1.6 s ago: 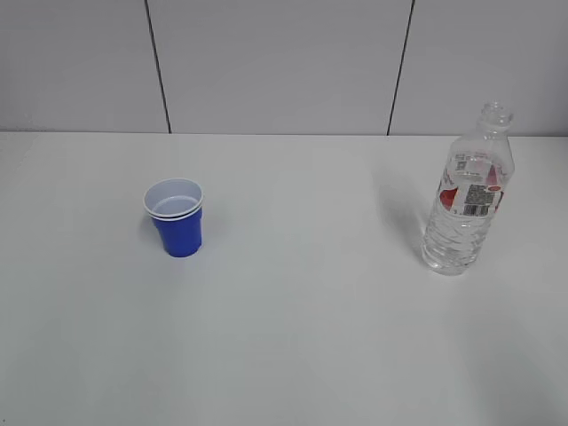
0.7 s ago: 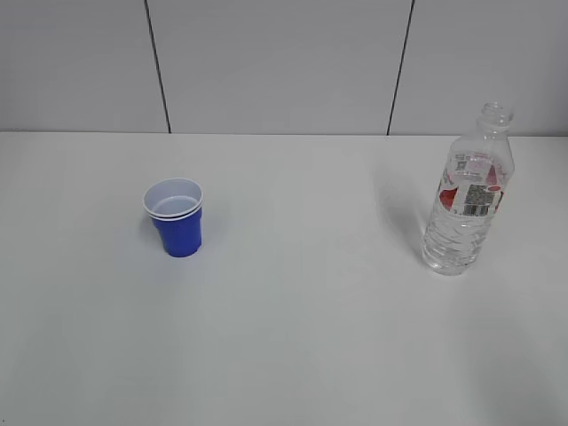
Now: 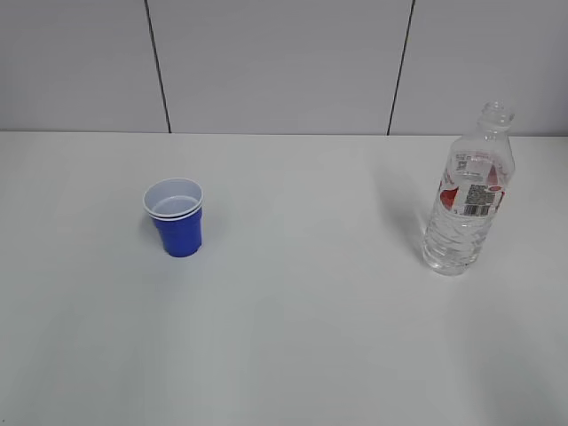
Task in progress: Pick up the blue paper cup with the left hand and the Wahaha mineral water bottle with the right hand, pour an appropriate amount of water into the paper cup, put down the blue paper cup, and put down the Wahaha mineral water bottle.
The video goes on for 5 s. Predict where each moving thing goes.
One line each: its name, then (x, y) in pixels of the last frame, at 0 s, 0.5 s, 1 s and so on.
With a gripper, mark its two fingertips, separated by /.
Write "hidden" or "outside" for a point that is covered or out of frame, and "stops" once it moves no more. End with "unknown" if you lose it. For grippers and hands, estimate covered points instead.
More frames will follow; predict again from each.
robot's left gripper: outside outside outside outside outside/(36, 68) (72, 117)/(106, 125) (114, 189)/(155, 204) (117, 194)/(161, 211) (129, 230)/(169, 248) (134, 235)/(173, 251) (143, 239)/(180, 255)

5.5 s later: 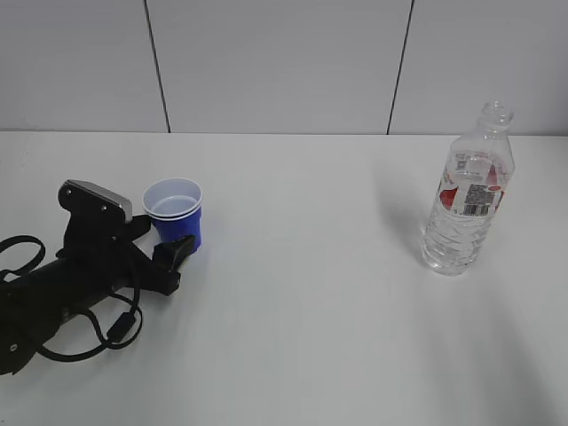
blue paper cup: (176, 217) (179, 216) (181, 214) (182, 212) (181, 212) (181, 211) (180, 207) (174, 202) (167, 209) (182, 212) (180, 210)
robot's left gripper: (152, 225)/(190, 242) (159, 224)/(196, 241) (164, 218)/(200, 232) (168, 208)/(204, 221) (168, 210)/(204, 223) (171, 211)/(202, 222) (171, 211)/(201, 222) (163, 204)/(194, 215) (161, 203)/(192, 222) (175, 208)/(203, 232) (168, 203)/(197, 225)

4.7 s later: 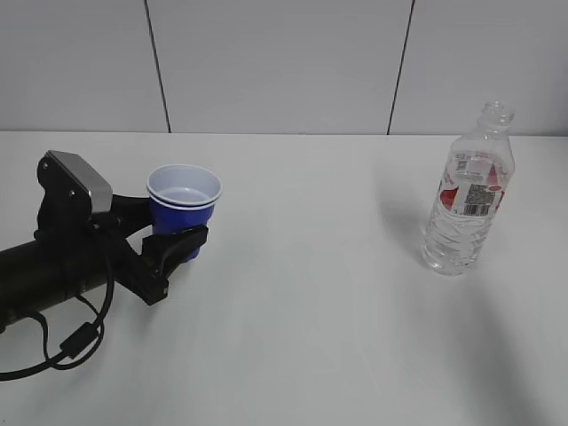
robot's left gripper: (174, 207)/(202, 230) (167, 202)/(196, 223) stops
robot's right gripper: outside outside (544, 65)/outside (541, 59)/outside (519, 90)/outside (486, 164)/(548, 151) (487, 183)/(548, 174) (467, 226)/(521, 218) (457, 216)/(508, 210) (454, 209)/(503, 205) (446, 213)/(495, 210)

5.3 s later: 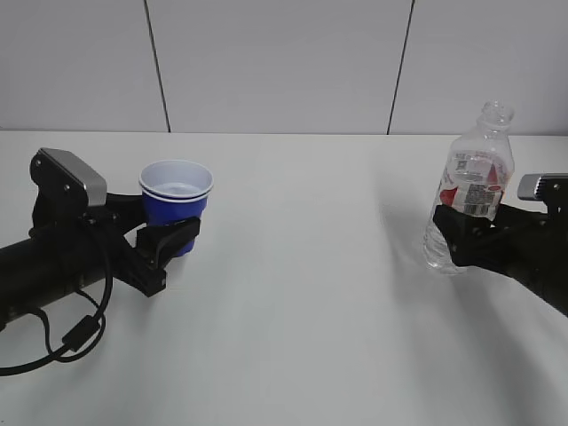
blue paper cup: (175, 208) (175, 208) (175, 208) (175, 208) (175, 208) (175, 208) (176, 209) (188, 209) (229, 195) (269, 180) (294, 189)
clear plastic water bottle: (469, 192) (469, 192) (469, 191) (470, 191) (471, 189) (470, 189) (466, 190) (463, 185) (468, 152) (473, 119) (469, 106)
robot's left gripper: (168, 204)/(195, 223) (169, 204)/(195, 223) (169, 204)/(195, 223) (169, 204)/(195, 223) (169, 204)/(195, 223) (169, 204)/(195, 223) (170, 205)/(196, 224) (175, 208)/(200, 229) (220, 199)/(243, 220) (271, 174)/(293, 193) (296, 198)/(318, 218)
robot's right gripper: (444, 215)/(495, 210) (448, 206)/(499, 202) (448, 195)/(499, 191) (446, 189)/(497, 185) (444, 193)/(492, 189) (444, 195)/(481, 191) (442, 196)/(476, 191) (445, 179)/(478, 173) (450, 158)/(485, 151) (454, 127)/(491, 116) (442, 101)/(478, 78)

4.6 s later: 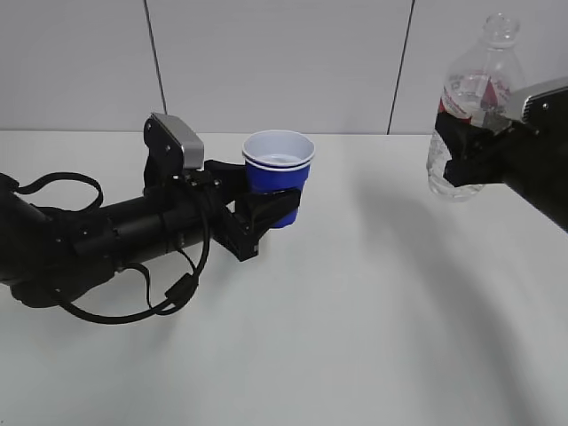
blue paper cup: (277, 178) (299, 192) (321, 207) (340, 206) (347, 195) (347, 193) stops
clear plastic water bottle: (474, 113) (467, 104) (461, 96) (454, 91) (452, 85) (441, 98) (437, 98) (435, 96) (432, 95) (428, 99) (426, 99)
robot's left gripper: (276, 178)/(298, 197) (301, 203)/(324, 223) (323, 215)/(346, 237) (336, 202)/(360, 224) (341, 191)/(365, 216) (340, 191)/(364, 214) stops
robot's right gripper: (452, 118)/(489, 104) (442, 95)/(478, 71) (437, 98)/(469, 68) (432, 102)/(462, 68) (432, 93)/(461, 58) (428, 108)/(451, 73) (429, 106)/(450, 70) (431, 96)/(450, 59) (428, 101)/(444, 64) (427, 104)/(440, 67) (426, 106)/(437, 69)

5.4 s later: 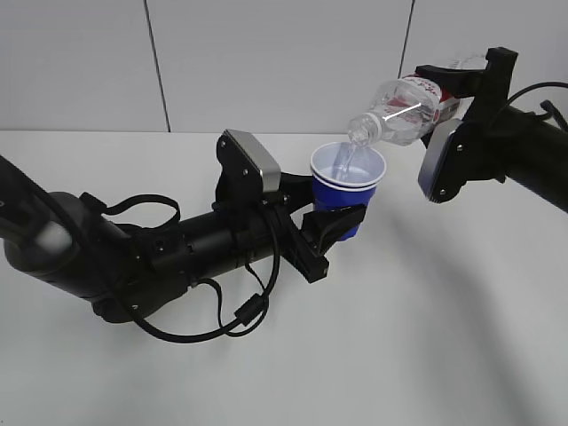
clear plastic water bottle: (424, 99) (424, 99) (422, 99) (422, 99) (422, 99) (421, 99) (421, 99) (421, 99) (421, 97) (431, 88) (453, 75)
robot's right gripper: (426, 106)/(436, 69) (426, 106)/(435, 70) (426, 106)/(435, 70) (426, 106)/(434, 70) (426, 105)/(434, 69) (426, 105)/(434, 69) (426, 106)/(433, 70) (426, 106)/(433, 70) (426, 102)/(435, 66) (421, 92)/(441, 55) (435, 78)/(469, 51)

